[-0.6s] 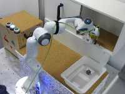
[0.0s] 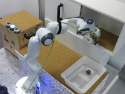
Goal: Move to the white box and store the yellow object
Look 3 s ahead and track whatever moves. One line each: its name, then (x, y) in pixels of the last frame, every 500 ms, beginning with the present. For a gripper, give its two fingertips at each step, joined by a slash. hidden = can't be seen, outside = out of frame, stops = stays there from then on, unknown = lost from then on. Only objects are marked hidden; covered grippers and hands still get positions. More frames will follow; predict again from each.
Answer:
small yellow block: (92, 36) (92, 36) (93, 37) (92, 41) (88, 51) (84, 61) (82, 68)
gripper: (96, 36)/(89, 33) (95, 36)/(92, 34) (95, 37)/(92, 36) (94, 41)/(91, 40) (89, 51)/(86, 49) (85, 62)/(83, 60) (83, 69)/(81, 67)

